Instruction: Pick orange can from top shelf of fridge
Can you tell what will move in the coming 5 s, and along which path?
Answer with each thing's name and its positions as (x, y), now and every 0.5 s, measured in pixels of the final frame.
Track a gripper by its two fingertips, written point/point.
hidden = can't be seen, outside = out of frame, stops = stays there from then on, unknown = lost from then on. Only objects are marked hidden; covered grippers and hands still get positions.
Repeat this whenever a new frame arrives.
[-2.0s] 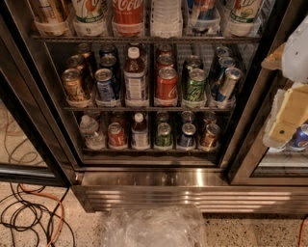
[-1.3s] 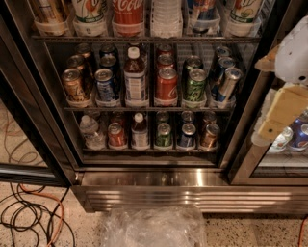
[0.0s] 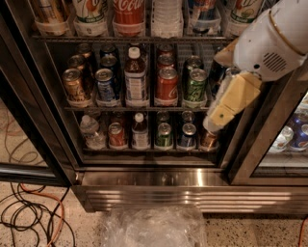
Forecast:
robot gripper: (208, 127)/(216, 58) (175, 110)/(183, 34) (162, 104)/(171, 26) (153, 105)/(163, 26) (124, 111)/(138, 27) (96, 117)/(113, 28) (83, 119)/(103, 28) (75, 106)/(99, 20) (71, 96)/(97, 10) (66, 97)/(93, 14) (60, 92)/(90, 16)

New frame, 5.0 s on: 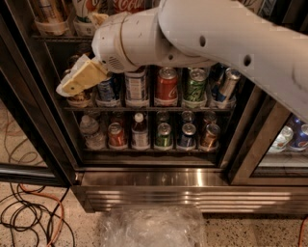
robot gripper: (60, 92)/(90, 16) (58, 91)/(91, 15) (51, 86)/(93, 14) (44, 80)/(95, 13) (40, 77)/(95, 11) (32, 79)/(96, 17) (28, 78)/(96, 19) (23, 75)/(92, 18) (15, 68)/(87, 13) (16, 64)/(80, 14) (16, 60)/(73, 16)

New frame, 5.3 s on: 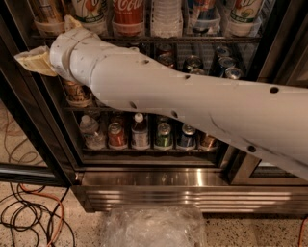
robot gripper: (16, 57)/(68, 16) (14, 51)/(67, 10) (12, 44)/(65, 4) (10, 40)/(64, 0) (6, 41)/(64, 0) (7, 36)/(62, 0) (7, 33)/(60, 0) (7, 30)/(60, 0) (7, 27)/(60, 0) stops

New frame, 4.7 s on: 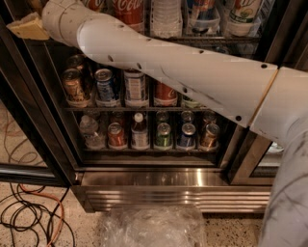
robot gripper: (8, 27)/(61, 0) (8, 26)/(60, 0) (7, 24)/(58, 0) (7, 21)/(58, 0) (9, 17)/(58, 0) (15, 14)/(57, 0) (22, 10)/(56, 0) (20, 4)/(55, 0) (16, 0)/(54, 0) (18, 0)/(54, 0) (19, 0)/(54, 0)

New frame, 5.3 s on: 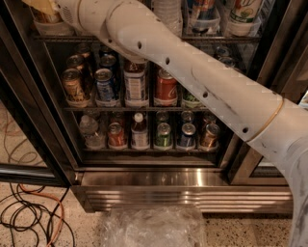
orange can: (45, 10) (45, 6) (45, 1) (45, 3) (45, 4) (47, 9) (51, 15) (55, 21) (63, 28) (75, 32) (88, 29)
robot gripper: (20, 0)/(54, 0) (19, 0)/(54, 0) (19, 0)/(54, 0) (19, 0)/(54, 0) (18, 1)/(55, 0) (20, 3)/(57, 0) (21, 8)/(61, 0) (25, 15)/(65, 0) (35, 24)/(73, 0) (48, 30)/(85, 9) (65, 28)/(97, 6)

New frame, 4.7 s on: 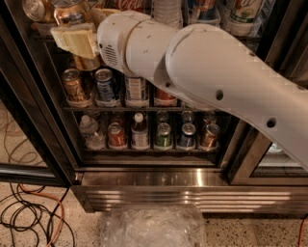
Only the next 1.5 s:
orange can: (78, 33) (93, 27) (108, 38) (124, 58)
robot gripper: (52, 32)/(89, 12) (72, 25)/(102, 4) (90, 37)/(116, 15) (107, 59)/(131, 37)

